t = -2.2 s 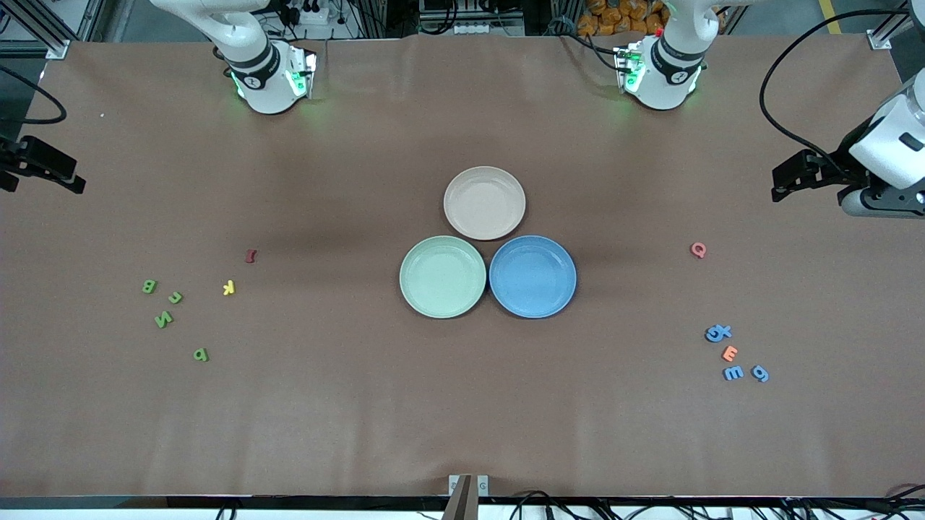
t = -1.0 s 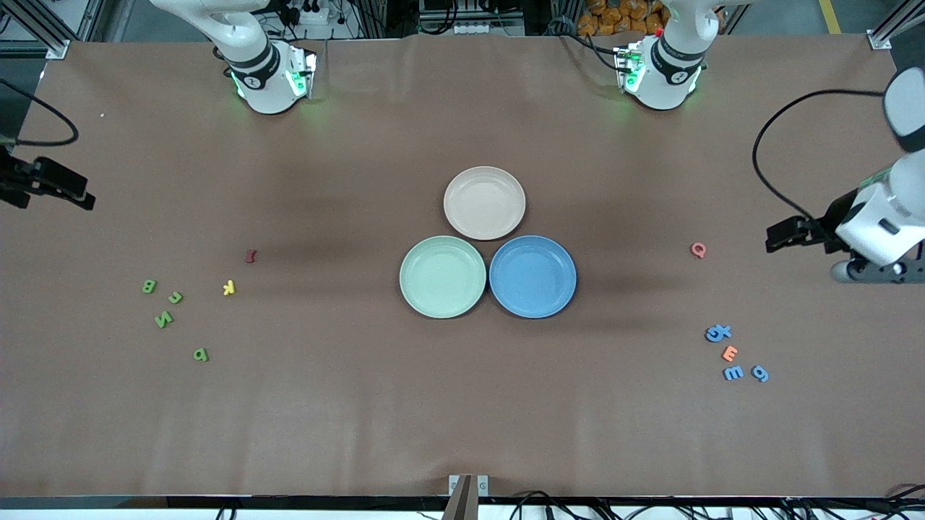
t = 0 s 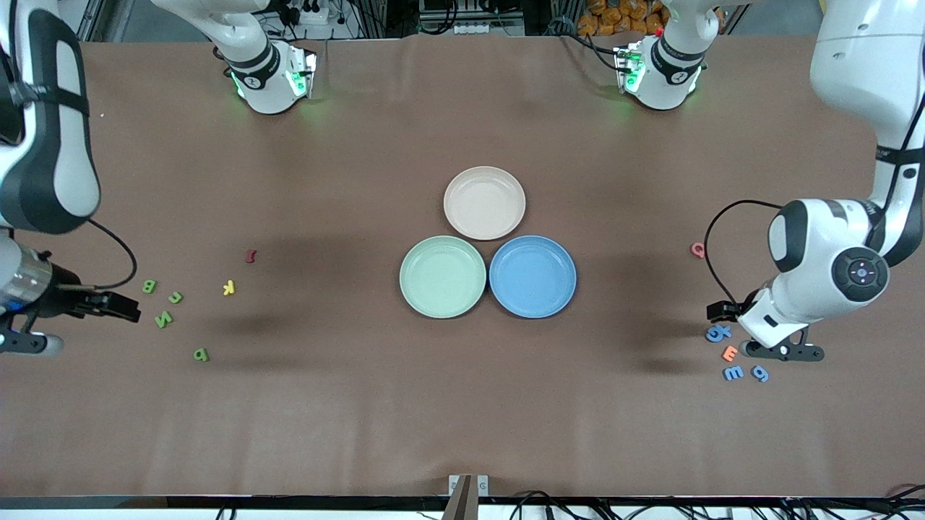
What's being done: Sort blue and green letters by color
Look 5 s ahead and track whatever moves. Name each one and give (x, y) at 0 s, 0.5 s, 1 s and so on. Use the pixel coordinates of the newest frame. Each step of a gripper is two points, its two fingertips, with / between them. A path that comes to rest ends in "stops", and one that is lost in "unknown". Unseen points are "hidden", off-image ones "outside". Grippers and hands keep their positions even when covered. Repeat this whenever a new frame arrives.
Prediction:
green letter P: (201, 354) (201, 354) hidden hidden (201, 354) (201, 354) (201, 354) (201, 354) (207, 354) (257, 347) (325, 337)
robot's left gripper: (715, 319)/(759, 322) (702, 332)/(743, 336) (696, 331)/(737, 335) (693, 331)/(732, 335) (705, 334)/(721, 336) (705, 339)/(721, 341) (662, 331)/(679, 331) (591, 305)/(608, 303) (539, 280)/(555, 278) (528, 275)/(546, 272) (516, 276)/(554, 270)
robot's right gripper: (87, 313)/(136, 317) (117, 345)/(162, 349) (150, 360)/(191, 363) (172, 363)/(210, 366) (182, 356)/(219, 359) (182, 353)/(220, 356) (184, 351)/(218, 354) (192, 355)/(204, 355) (192, 355)/(204, 355) (248, 350)/(260, 351) (356, 318)/(368, 320)

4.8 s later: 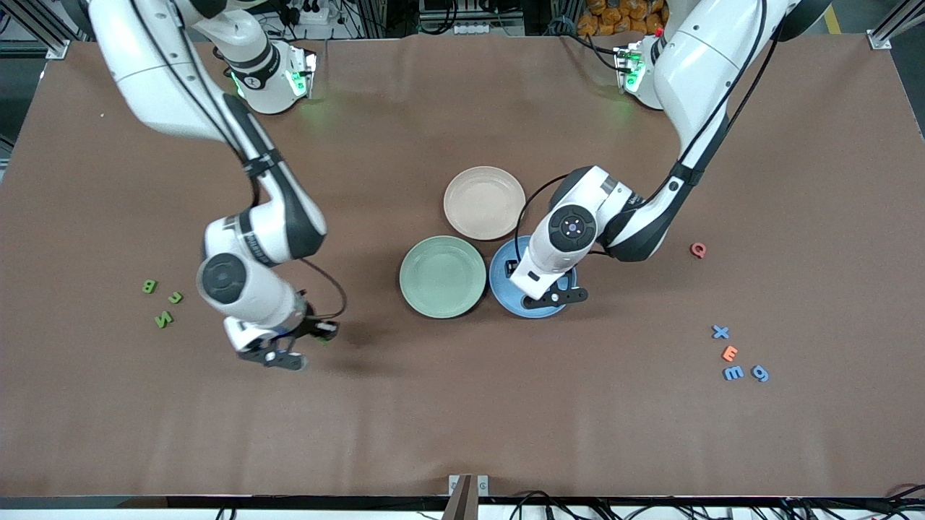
green letter P: (325, 337) hidden (419, 287) stops
robot's left gripper: (519, 274)/(549, 269) (538, 290)/(576, 283) (617, 319)/(657, 311) (710, 328)/(752, 324) (756, 353)/(798, 345) (757, 377)/(796, 368) (753, 380)/(792, 371) (751, 378)/(789, 370) (754, 378)/(778, 374) (762, 379)/(775, 376) (763, 374)/(776, 372)
robot's right gripper: (317, 333)/(329, 335) (394, 294)/(406, 297) (419, 273)/(434, 278) (375, 284)/(413, 294) (244, 322)/(284, 329) (171, 332)/(211, 337) (114, 315)/(154, 318) (126, 316)/(165, 318) (140, 316)/(177, 319) (141, 317)/(178, 319) (151, 320)/(175, 321)

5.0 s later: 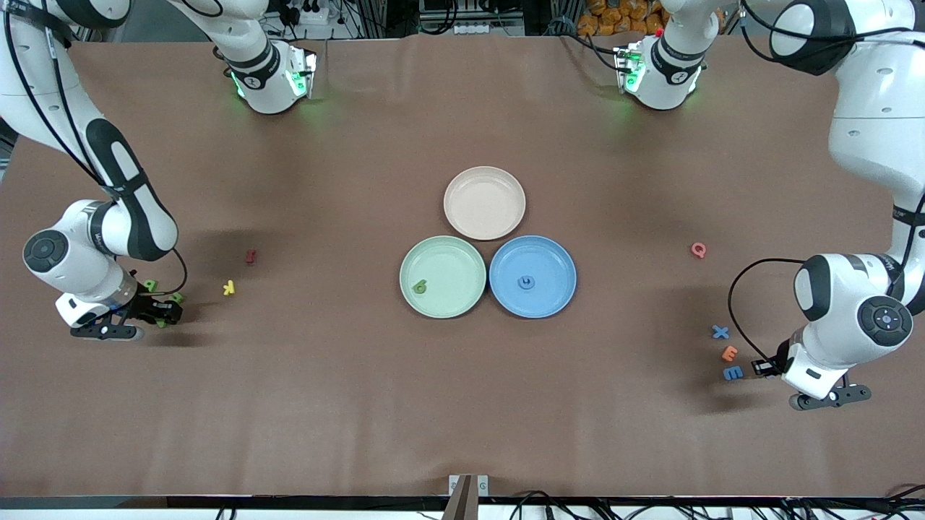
green letter N: (163, 319) (162, 319) (149, 321) hidden hidden hidden (426, 276) stops
robot's left gripper: (762, 374)/(776, 372) (731, 363)/(745, 360) (628, 335)/(641, 331) (556, 306)/(569, 301) (534, 280)/(556, 274) (560, 301)/(600, 290) (686, 332)/(729, 324) (729, 352)/(773, 349) (727, 366)/(769, 363) (713, 368)/(754, 365) (711, 372)/(751, 370)
robot's right gripper: (151, 320)/(174, 321) (152, 322)/(169, 322) (138, 320)/(157, 321) (230, 327)/(248, 330) (323, 306)/(340, 311) (379, 284)/(397, 288) (418, 267)/(435, 272) (401, 272)/(437, 282) (300, 308)/(338, 318) (192, 323)/(231, 331) (125, 318)/(165, 326)

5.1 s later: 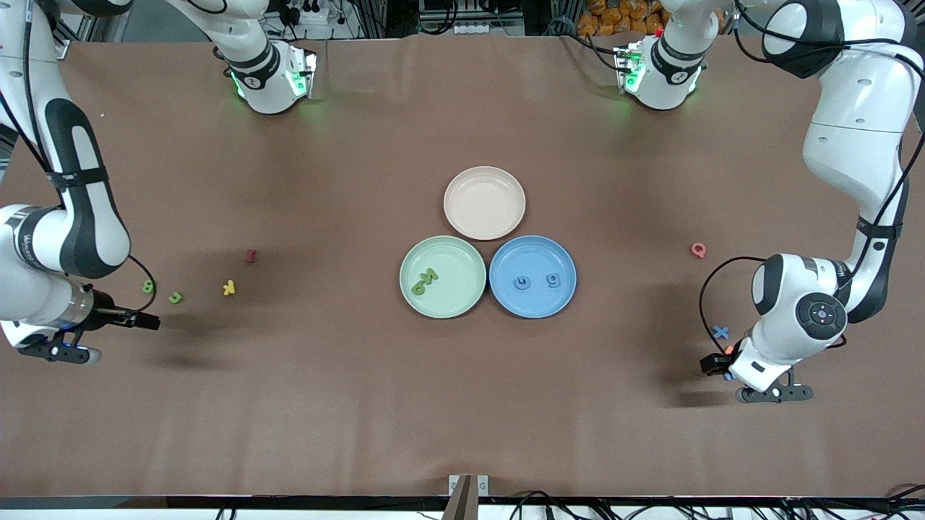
blue letter E: (733, 373) (733, 373) (733, 373) (733, 376) hidden hidden hidden hidden (538, 289) stops
robot's left gripper: (711, 372)/(752, 370) (711, 372)/(750, 370) (725, 376)/(742, 375) (723, 379)/(741, 377) (658, 352)/(674, 347) (555, 303)/(571, 295) (533, 287)/(557, 276) (554, 300)/(589, 285) (636, 297)/(674, 292) (697, 299)/(737, 304) (717, 316)/(758, 326)
robot's right gripper: (117, 318)/(156, 325) (129, 318)/(166, 324) (150, 306)/(186, 311) (158, 296)/(193, 301) (158, 293)/(192, 298) (164, 293)/(193, 297) (170, 297)/(183, 298) (170, 299)/(182, 300) (240, 309)/(253, 312) (316, 293)/(330, 294) (377, 282)/(391, 281)

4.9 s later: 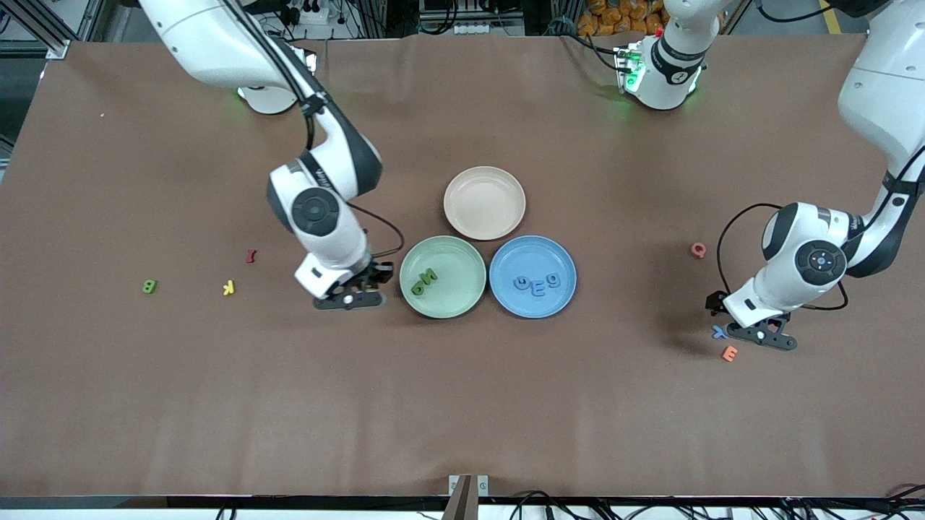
blue letter X: (720, 332) (720, 332) (720, 332) (720, 332) (713, 334) (674, 335) hidden hidden hidden (530, 272) (530, 272)
robot's left gripper: (717, 313)/(757, 322) (713, 323)/(753, 332) (699, 326)/(739, 332) (707, 329)/(731, 333) (713, 332)/(729, 334) (671, 335)/(687, 334) (590, 311)/(605, 308) (541, 269)/(556, 265) (523, 260)/(554, 252) (582, 295)/(621, 284) (608, 306)/(650, 297)
robot's right gripper: (362, 285)/(376, 284) (426, 272)/(438, 269) (410, 279)/(442, 271) (321, 309)/(364, 302) (204, 327)/(249, 324) (112, 313)/(157, 316) (81, 303)/(124, 311) (100, 288)/(139, 297) (115, 276)/(152, 284) (127, 283)/(161, 290) (129, 283)/(161, 290)

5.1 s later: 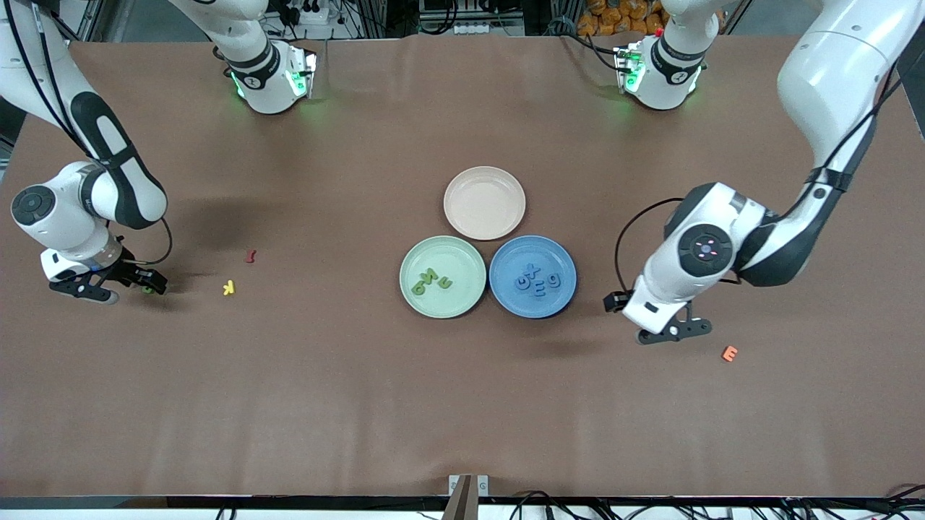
green letter B: (149, 286) (149, 286) (149, 286) hidden hidden hidden hidden hidden (418, 267) stops
robot's left gripper: (617, 308)/(658, 300) (668, 296)/(711, 298) (707, 276)/(756, 277) (762, 239)/(818, 240) (789, 203)/(850, 209) (791, 200)/(853, 207) (795, 200)/(858, 207) stops
robot's right gripper: (129, 283)/(161, 290) (139, 288)/(158, 291) (142, 290)/(152, 292) (147, 297)/(158, 298) (232, 307)/(243, 309) (320, 292)/(330, 295) (395, 278)/(405, 282) (414, 271)/(428, 275) (372, 289)/(410, 300) (235, 333)/(276, 340) (134, 335)/(177, 340)

